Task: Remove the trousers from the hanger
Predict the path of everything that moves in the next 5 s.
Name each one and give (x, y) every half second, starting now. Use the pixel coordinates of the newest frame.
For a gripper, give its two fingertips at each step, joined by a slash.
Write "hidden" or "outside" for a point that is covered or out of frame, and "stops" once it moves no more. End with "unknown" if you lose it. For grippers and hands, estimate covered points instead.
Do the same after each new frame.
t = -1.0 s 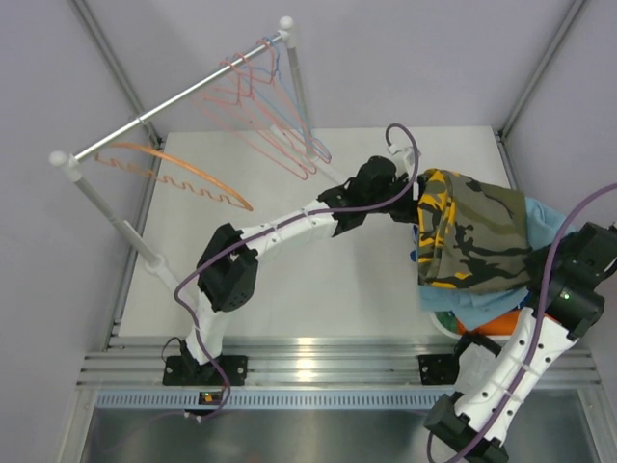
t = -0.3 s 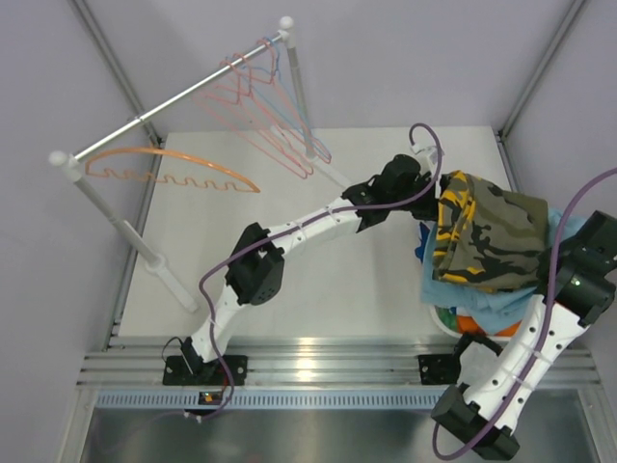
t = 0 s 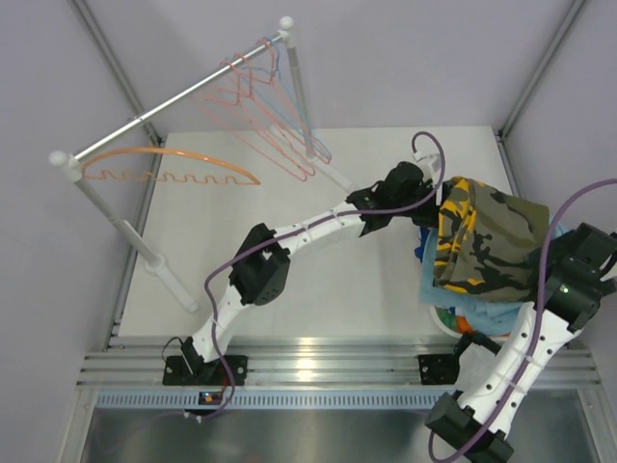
camouflage trousers: (492, 239) (496, 243) (501, 245) (505, 246) stops
orange plastic hanger: (171, 168) (172, 169) (173, 170) (175, 171) (174, 172) (172, 173) (170, 175) (170, 176) (171, 178) (173, 181) (177, 185)
robot's left gripper: (445, 223)/(464, 225) (441, 225)/(462, 229) (444, 223)/(466, 228) (405, 214)/(433, 219) (390, 214)/(416, 219) (380, 224)/(407, 231) (375, 181)/(406, 192) (309, 122)/(344, 126) (243, 189)/(278, 196) (235, 239)/(265, 250) (233, 261)/(258, 270)
robot's right gripper: (542, 262)/(564, 292) (573, 193)/(611, 230) (514, 240)/(527, 254) (528, 247)/(540, 261) (547, 204)/(573, 230) (510, 162)/(544, 179) (487, 118)/(521, 125) (441, 122)/(470, 120) (436, 193)/(469, 184) (443, 248)/(480, 241) (440, 263)/(474, 260)

